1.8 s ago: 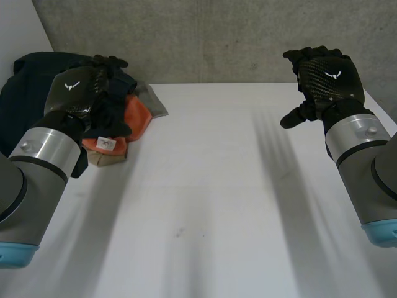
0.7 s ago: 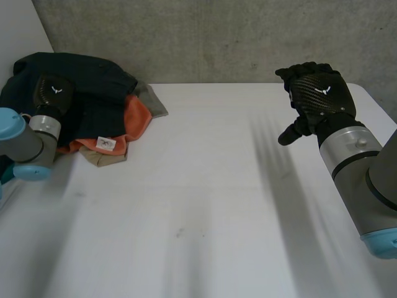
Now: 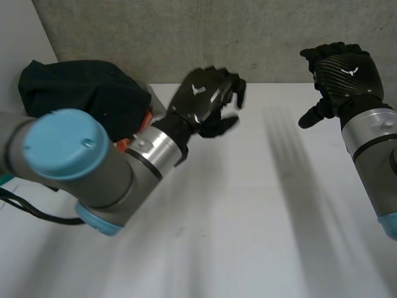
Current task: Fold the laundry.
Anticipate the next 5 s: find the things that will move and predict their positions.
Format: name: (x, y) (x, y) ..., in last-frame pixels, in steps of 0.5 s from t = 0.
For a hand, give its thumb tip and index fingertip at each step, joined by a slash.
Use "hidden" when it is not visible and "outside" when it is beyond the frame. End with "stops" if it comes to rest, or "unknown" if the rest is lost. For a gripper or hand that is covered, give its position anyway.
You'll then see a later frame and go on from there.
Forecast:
dark green shorts: (84, 101) (136, 128) (189, 154) (206, 168) (201, 174) (203, 166) (224, 128) (213, 143) (210, 148) (205, 146) (199, 142)
left robot hand: (238, 119)/(240, 106) (224, 120)/(229, 105) (211, 121)/(217, 104) (203, 143)/(210, 124) (199, 178)/(204, 159) (194, 189)/(198, 168) (177, 119)/(180, 100) (163, 119)/(164, 65) (189, 144)/(195, 106) (185, 135)/(192, 105) (151, 117)/(157, 75)
right robot hand: (301, 124)/(301, 53) (301, 130)/(300, 61) (301, 135)/(299, 69) (286, 144)/(281, 90) (260, 157)/(252, 119) (248, 144)/(237, 121) (271, 75)/(262, 52) (283, 104)/(269, 54) (268, 164)/(257, 125) (258, 192)/(249, 168) (263, 167)/(252, 140)

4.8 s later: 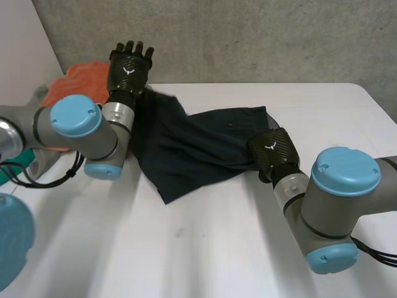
dark green shorts: (197, 142) (201, 142) (205, 143) (212, 136) (212, 143) (229, 167) (233, 180) (235, 162) (238, 138) (238, 113) (227, 99)
left robot hand: (146, 97)/(151, 49) (159, 147)/(167, 114) (172, 198)/(184, 178) (177, 147)/(186, 127) (177, 130)/(185, 114) (173, 151)/(182, 132) (170, 162)/(180, 143) (166, 131)/(175, 113) (160, 92)/(169, 73) (156, 68)/(164, 48) (156, 110)/(165, 89)
right robot hand: (263, 179)/(251, 156) (263, 149)/(253, 116) (264, 119)/(255, 75) (298, 169)/(282, 121) (289, 165)/(280, 134) (295, 130)/(285, 117) (312, 171)/(293, 134) (317, 151)/(300, 113) (320, 110)/(308, 80) (317, 88)/(308, 64) (295, 144)/(284, 118)

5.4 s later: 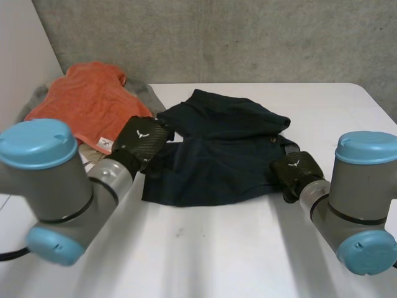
dark green shorts: (220, 151) (220, 151) (221, 147) (226, 145) (237, 151) (227, 116) (223, 137) (219, 206) (215, 171) (217, 164) (219, 171)
left robot hand: (158, 172)/(172, 137) (158, 224)/(172, 197) (155, 193)/(168, 176) (153, 168)/(166, 150) (143, 118)/(153, 100) (149, 90)/(157, 70) (157, 179)/(169, 161) (163, 278)/(176, 269) (160, 157)/(170, 139) (160, 135)/(174, 100) (160, 149)/(177, 97)
right robot hand: (288, 199)/(274, 175) (287, 197)/(275, 174) (287, 195)/(275, 173) (298, 174)/(285, 152) (326, 118)/(311, 95) (296, 102)/(287, 81) (289, 169)/(277, 149) (328, 254)/(303, 227) (287, 160)/(274, 138) (287, 163)/(278, 142) (281, 194)/(274, 170)

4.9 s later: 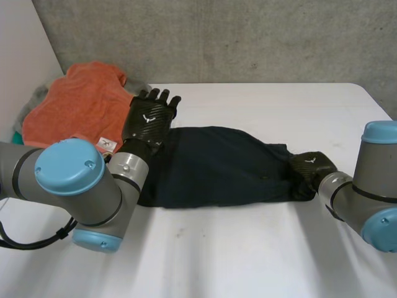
dark green shorts: (220, 169) (216, 179) (215, 184) (216, 185) (211, 192) (210, 191) (205, 187) (298, 145) (360, 123) stops
left robot hand: (161, 149)/(179, 99) (155, 148)/(169, 89) (160, 147)/(170, 83) (202, 189)/(206, 129) (186, 197)/(194, 158) (202, 182)/(230, 134) (212, 174)/(251, 120) (229, 173)/(272, 115) (243, 174)/(287, 113) (160, 110)/(179, 54) (107, 124)/(118, 94)
right robot hand: (299, 195)/(290, 172) (207, 190)/(207, 160) (187, 183)/(170, 146) (251, 190)/(233, 138) (254, 203)/(239, 160) (248, 214)/(241, 171) (247, 200)/(240, 171) (333, 159)/(333, 136) outside (363, 149)/(344, 93) (331, 197)/(298, 147)

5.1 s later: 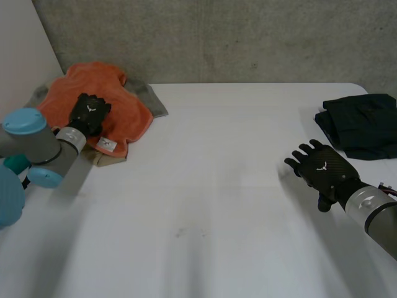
orange towel: (88, 112) (88, 112) (94, 109) (138, 111) (216, 172) (209, 171) (209, 171) (221, 172) (230, 173) (239, 174) (234, 163)
left robot hand: (99, 132)/(109, 108) (89, 136)/(101, 100) (100, 137)/(109, 111) (172, 104)/(185, 75) (253, 159)/(278, 107) (133, 134)/(150, 93) (123, 160)/(141, 132) (127, 154)/(143, 134) (130, 145)/(143, 127) (133, 135)/(144, 119) (135, 106)/(144, 90)
right robot hand: (323, 209)/(286, 161) (323, 210)/(288, 158) (324, 210)/(289, 158) (332, 200)/(304, 146) (334, 189)/(312, 128) (296, 213)/(256, 153) (269, 249)/(236, 215) (284, 221)/(259, 190) (308, 184)/(289, 148) (335, 145)/(321, 101) (320, 164)/(312, 110)

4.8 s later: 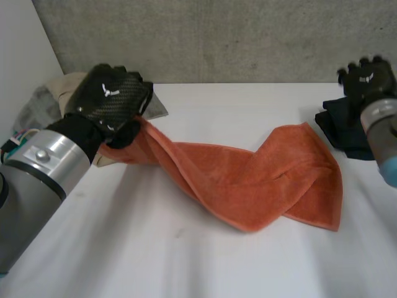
orange towel: (244, 174) (219, 146) (215, 138) (200, 140) (222, 121) (237, 100) (227, 109) (233, 184) (239, 167) (221, 60) (215, 148)
left robot hand: (135, 129)/(144, 114) (136, 72)/(143, 55) (141, 62)/(148, 43) (116, 62)/(121, 43) (107, 58)/(114, 41) (102, 62)/(109, 45) (114, 120)/(122, 103) (97, 206)/(117, 181) (121, 153)/(132, 134) (89, 65)/(95, 46) (89, 183)/(101, 160)
right robot hand: (350, 122)/(341, 73) (275, 227)/(269, 166) (213, 191)/(228, 138) (335, 177)/(334, 160) (363, 109)/(358, 89) (379, 60)/(371, 39) (335, 122)/(326, 103) (382, 205)/(359, 184) (358, 150)/(345, 131) (364, 65)/(357, 42) (334, 176)/(318, 153)

